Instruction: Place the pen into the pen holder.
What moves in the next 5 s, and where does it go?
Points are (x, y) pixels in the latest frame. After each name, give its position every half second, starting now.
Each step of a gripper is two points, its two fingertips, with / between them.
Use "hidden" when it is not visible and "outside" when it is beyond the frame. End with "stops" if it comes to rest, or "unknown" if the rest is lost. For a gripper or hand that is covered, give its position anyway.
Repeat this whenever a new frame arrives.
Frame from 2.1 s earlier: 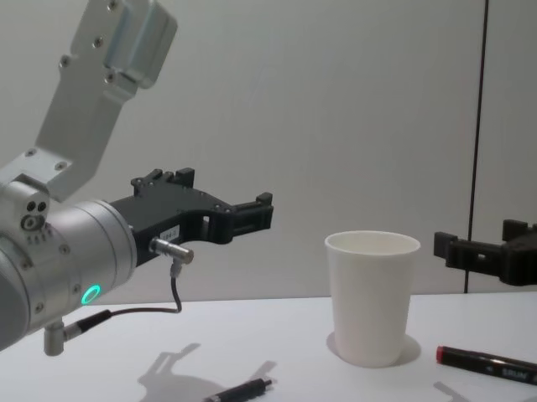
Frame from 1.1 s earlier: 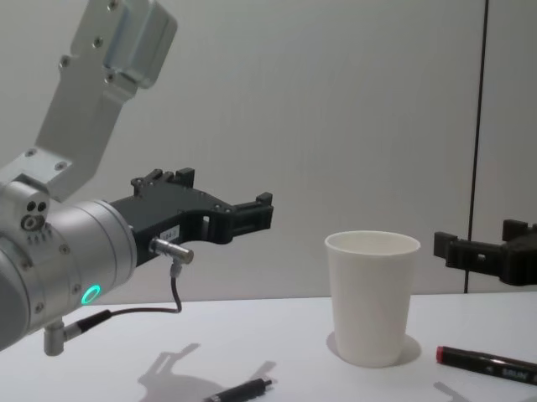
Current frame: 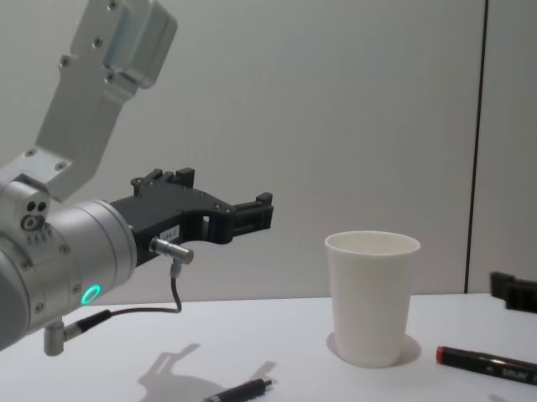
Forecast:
black marker with red ends: (511, 369) (511, 369) (511, 369) (511, 369) (511, 370) (511, 372) (512, 375) (512, 375) (499, 372) (491, 357) (499, 319)
right gripper: (496, 284)/(535, 268) (535, 312)/(535, 295) (532, 318)/(535, 301) (507, 341)/(535, 321) (495, 366)/(535, 343) (493, 377)/(535, 354) (492, 378)/(535, 357) (493, 375)/(531, 360) (487, 371)/(506, 361) (478, 353)/(494, 345) (484, 314)/(502, 307)

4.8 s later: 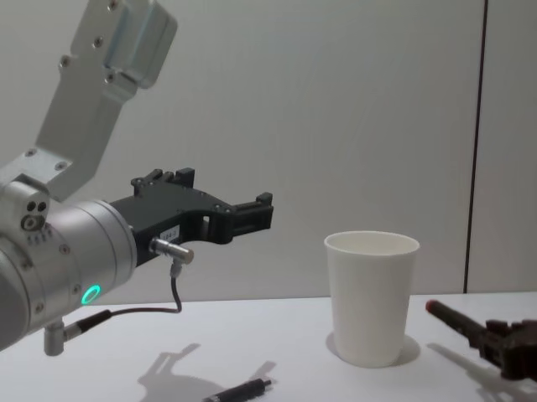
black marker with red ends: (490, 343) (512, 281) (507, 203) (462, 178) (415, 171) (381, 164) (355, 172) (339, 186) (340, 210) (351, 240) (362, 270)
right gripper: (476, 338)/(493, 331) (496, 279)/(515, 271) (491, 197)/(513, 189) (445, 169)/(466, 160) (398, 161)/(417, 153) (363, 153)/(382, 144) (338, 161)/(356, 152) (322, 176)/(341, 166) (315, 181)/(344, 168) (312, 180)/(358, 160) (309, 178)/(373, 152)

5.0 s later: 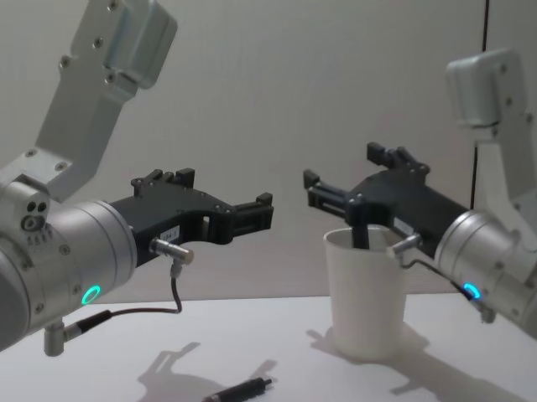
left gripper: (188, 178)/(266, 203) (188, 178)/(266, 203) (188, 178)/(266, 203) (188, 178)/(266, 203) (188, 178)/(266, 203) (191, 179)/(269, 204) (190, 185)/(267, 210) (172, 207)/(246, 235) (155, 230)/(226, 260) (153, 275)/(220, 309) (154, 326)/(217, 364)
right gripper: (309, 178)/(373, 152) (365, 174)/(434, 153) (409, 180)/(482, 164) (436, 194)/(512, 181) (454, 207)/(530, 195) (459, 214)/(534, 202) (463, 219)/(535, 208) stops

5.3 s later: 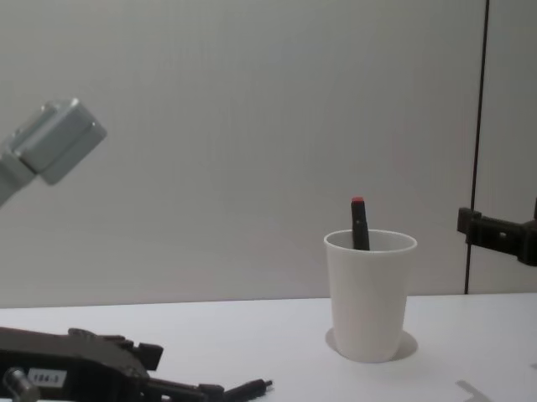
left gripper: (154, 357)/(216, 397) (158, 372)/(217, 400) (161, 375)/(216, 400) (167, 382)/(220, 400) (167, 386)/(220, 400) (162, 388)/(215, 400) (166, 391)/(217, 400) (168, 394)/(217, 400) (170, 395)/(212, 400) (173, 397)/(202, 400) (178, 397)/(195, 400)

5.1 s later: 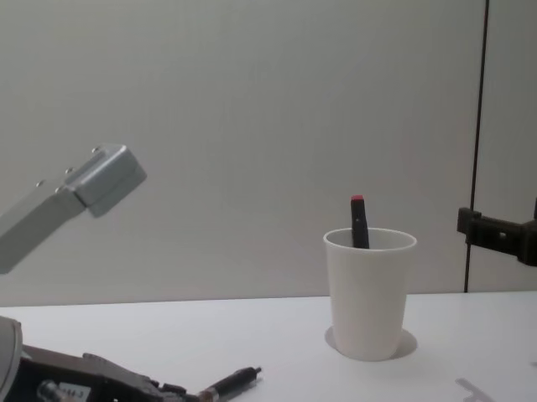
black and silver ballpoint pen: (194, 400) (172, 353) (159, 259) (200, 184) (279, 162) (308, 157) (337, 152) (345, 150) stops
left gripper: (179, 397)/(193, 400) (169, 346)/(180, 353) (155, 250)/(168, 255) (192, 178)/(205, 182) (270, 157)/(284, 161) (302, 153)/(313, 156) (334, 148)/(342, 151) (342, 147)/(350, 149) stops
right gripper: (463, 219)/(535, 208) (463, 219)/(535, 208) (463, 219)/(535, 208) (463, 219)/(535, 208) (463, 219)/(535, 208) (461, 213)/(534, 204) (458, 206)/(531, 201) (464, 175)/(524, 193) (473, 138)/(516, 184) (454, 102)/(481, 173) (424, 77)/(439, 166)

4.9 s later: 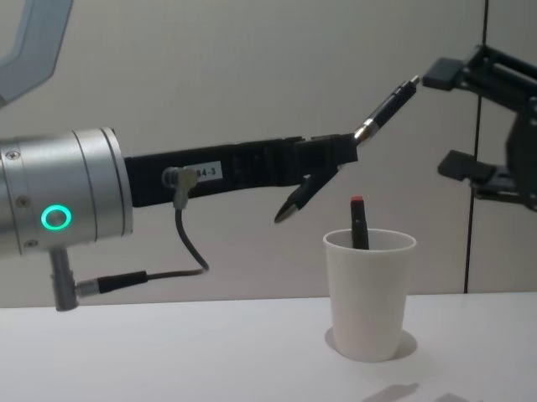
black and silver ballpoint pen: (347, 150) (347, 150) (347, 150) (347, 150) (347, 150) (347, 150) (347, 154) (361, 166) (361, 166) (366, 160) (372, 154)
left gripper: (345, 147)/(352, 148) (345, 147)/(352, 148) (345, 147)/(352, 148) (345, 147)/(352, 148) (345, 147)/(352, 148) (345, 147)/(352, 149) (344, 147)/(351, 150) (342, 147)/(351, 148) (333, 147)/(362, 148) (318, 148)/(378, 147) (310, 148)/(386, 147)
right gripper: (433, 74)/(447, 164) (388, 92)/(409, 175) (375, 82)/(398, 166) (363, 73)/(387, 157) (370, 84)/(388, 145) (377, 94)/(389, 133) (383, 105)/(387, 122) (384, 106)/(388, 123) (384, 106)/(388, 123) (389, 100)/(394, 117) (394, 95)/(399, 111)

